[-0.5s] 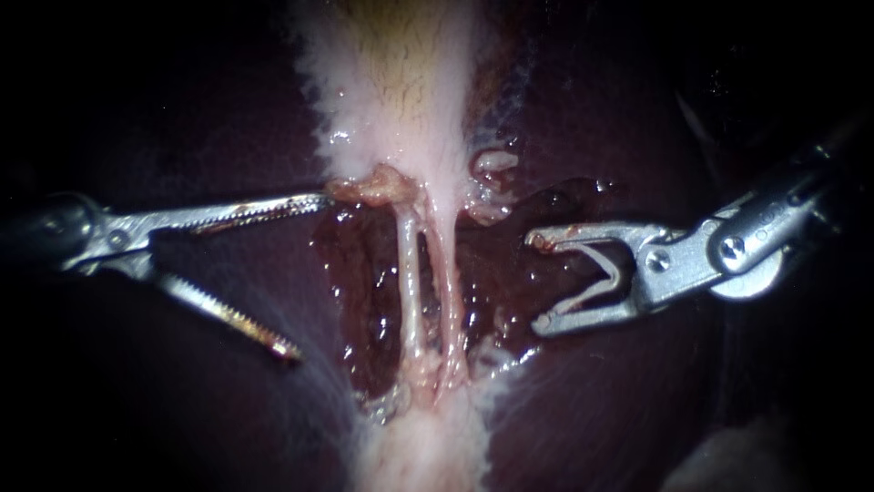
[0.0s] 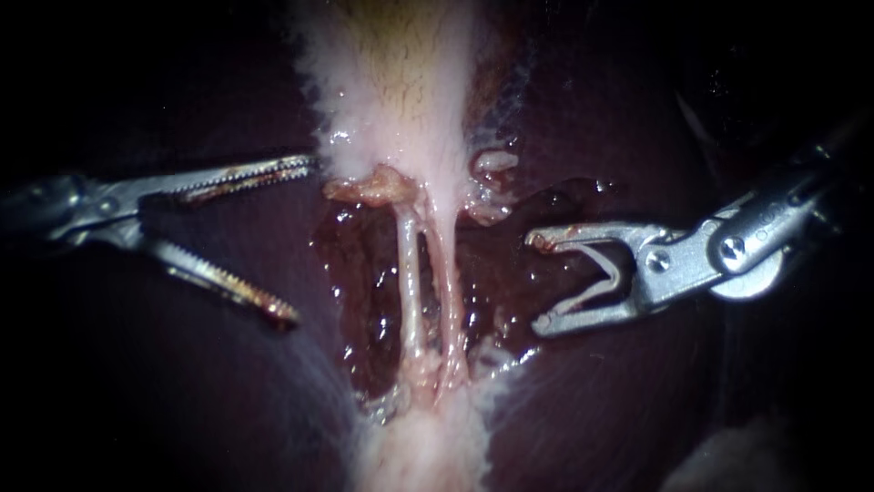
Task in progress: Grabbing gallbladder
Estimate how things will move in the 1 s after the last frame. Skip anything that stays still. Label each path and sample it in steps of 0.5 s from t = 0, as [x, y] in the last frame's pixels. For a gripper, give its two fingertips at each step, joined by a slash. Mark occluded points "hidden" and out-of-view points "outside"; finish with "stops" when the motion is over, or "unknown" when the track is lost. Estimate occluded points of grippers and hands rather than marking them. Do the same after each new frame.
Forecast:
left gripper: [311, 164]/[296, 323] [373, 137]/[354, 275] [386, 160]/[378, 239]

